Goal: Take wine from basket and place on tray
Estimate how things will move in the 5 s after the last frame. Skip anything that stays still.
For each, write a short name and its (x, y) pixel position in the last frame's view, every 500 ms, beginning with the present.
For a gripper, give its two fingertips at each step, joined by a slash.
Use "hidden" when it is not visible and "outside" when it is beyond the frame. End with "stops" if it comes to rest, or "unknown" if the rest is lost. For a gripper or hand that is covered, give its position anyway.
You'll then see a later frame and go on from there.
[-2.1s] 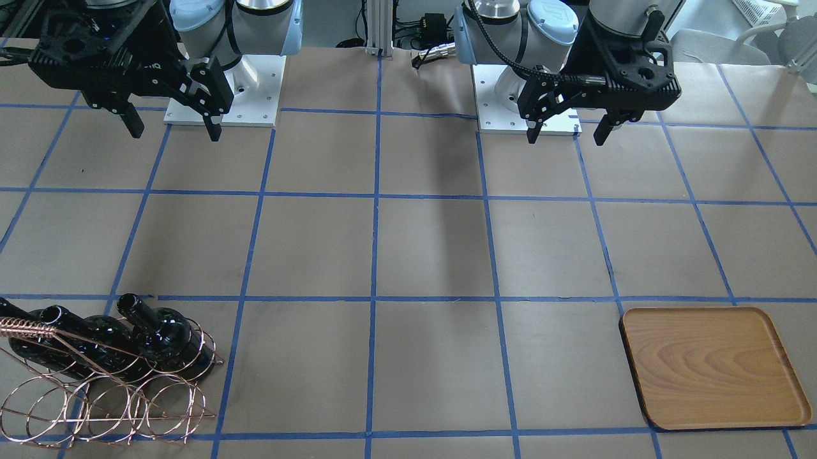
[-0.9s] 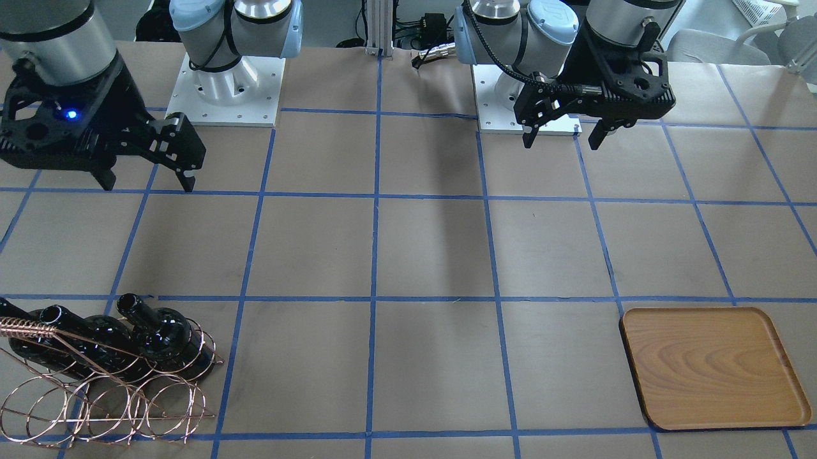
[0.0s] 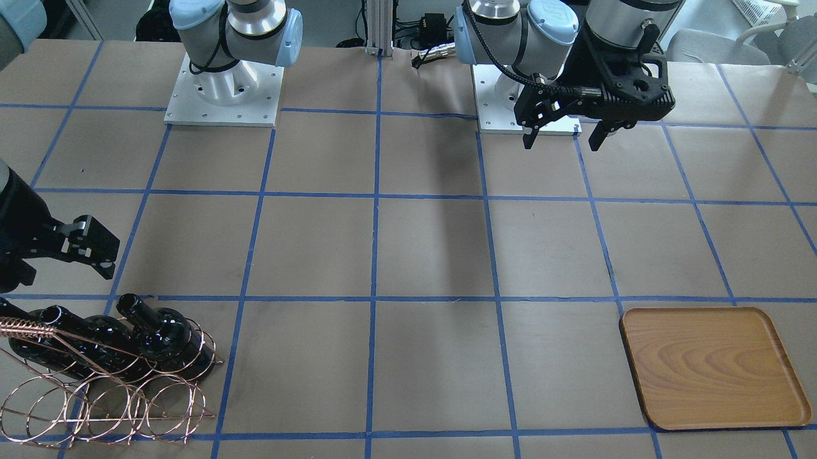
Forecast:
dark wine bottle: (102, 342) (102, 342) (102, 342) (102, 342) (113, 311) (131, 261) (169, 230) (249, 238) (319, 245) (388, 252) (431, 254)
robot's left gripper: (589, 147)/(529, 145) (588, 147)/(528, 145) (588, 148)/(528, 146) (588, 148)/(528, 146) (588, 149)/(528, 147) (588, 149)/(528, 148) (590, 150)/(530, 148) (601, 149)/(541, 149) (618, 150)/(558, 151) (633, 152)/(574, 155) (644, 155)/(584, 155)
robot's right gripper: (102, 281)/(28, 285) (104, 302)/(33, 307) (98, 312)/(45, 315) (78, 316)/(53, 317) (51, 278)/(22, 279) (67, 195)/(39, 194) (158, 185)/(134, 184) (266, 207)/(245, 204) (354, 214)/(334, 210) (404, 217)/(384, 212) (463, 218)/(445, 212)

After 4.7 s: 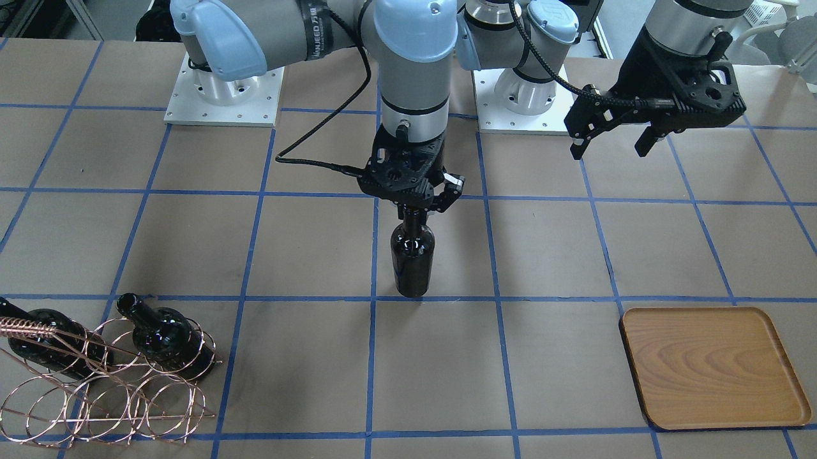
dark wine bottle: (412, 255) (441, 253) (470, 251) (487, 250) stops
robot's left gripper: (636, 153)/(577, 156) (652, 156)/(592, 156) (684, 158)/(626, 160) (689, 158)/(631, 161) (690, 158)/(631, 160) (691, 156)/(632, 158) (685, 158)/(626, 160) (633, 169)/(573, 170) (568, 196)/(509, 197) (536, 221)/(481, 220) (530, 225)/(482, 224)
robot's right gripper: (424, 219)/(404, 214) (480, 215)/(462, 208) (497, 213)/(479, 207) (498, 214)/(480, 208) (503, 211)/(470, 200) (509, 198)/(456, 183) (454, 167)/(394, 154) (332, 137)/(266, 131) (224, 105)/(153, 99) (204, 116)/(131, 108) (185, 137)/(110, 127)

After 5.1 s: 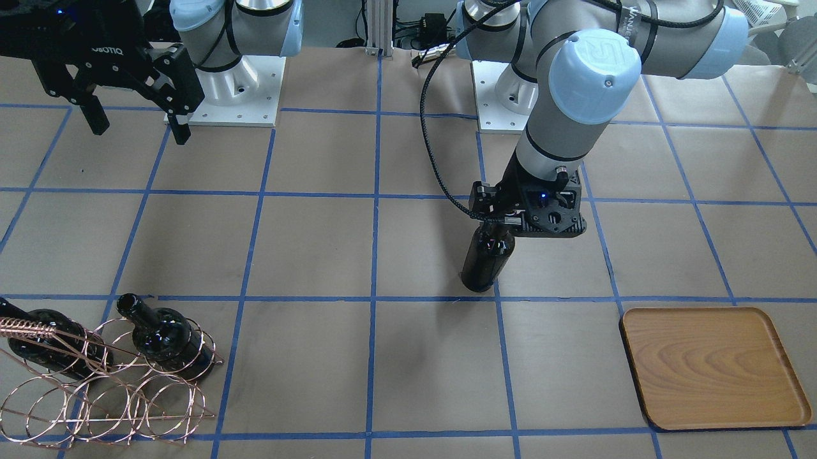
dark wine bottle: (488, 251) (492, 255) (497, 259) (535, 271) (616, 293) (697, 315) (751, 335) (752, 351) (753, 354) stops
robot's left gripper: (529, 225)/(483, 224) (521, 225)/(487, 224) (514, 227)/(495, 227) (554, 239)/(533, 239) (678, 264)/(655, 264) (787, 291)/(764, 290) (815, 314)/(794, 313) (808, 326)/(787, 325) (816, 324)/(785, 320) outside/(777, 301) (785, 249)/(723, 246)
robot's right gripper: (182, 139)/(106, 128) (182, 146)/(106, 136) (190, 141)/(116, 131) (205, 133)/(133, 125) stops

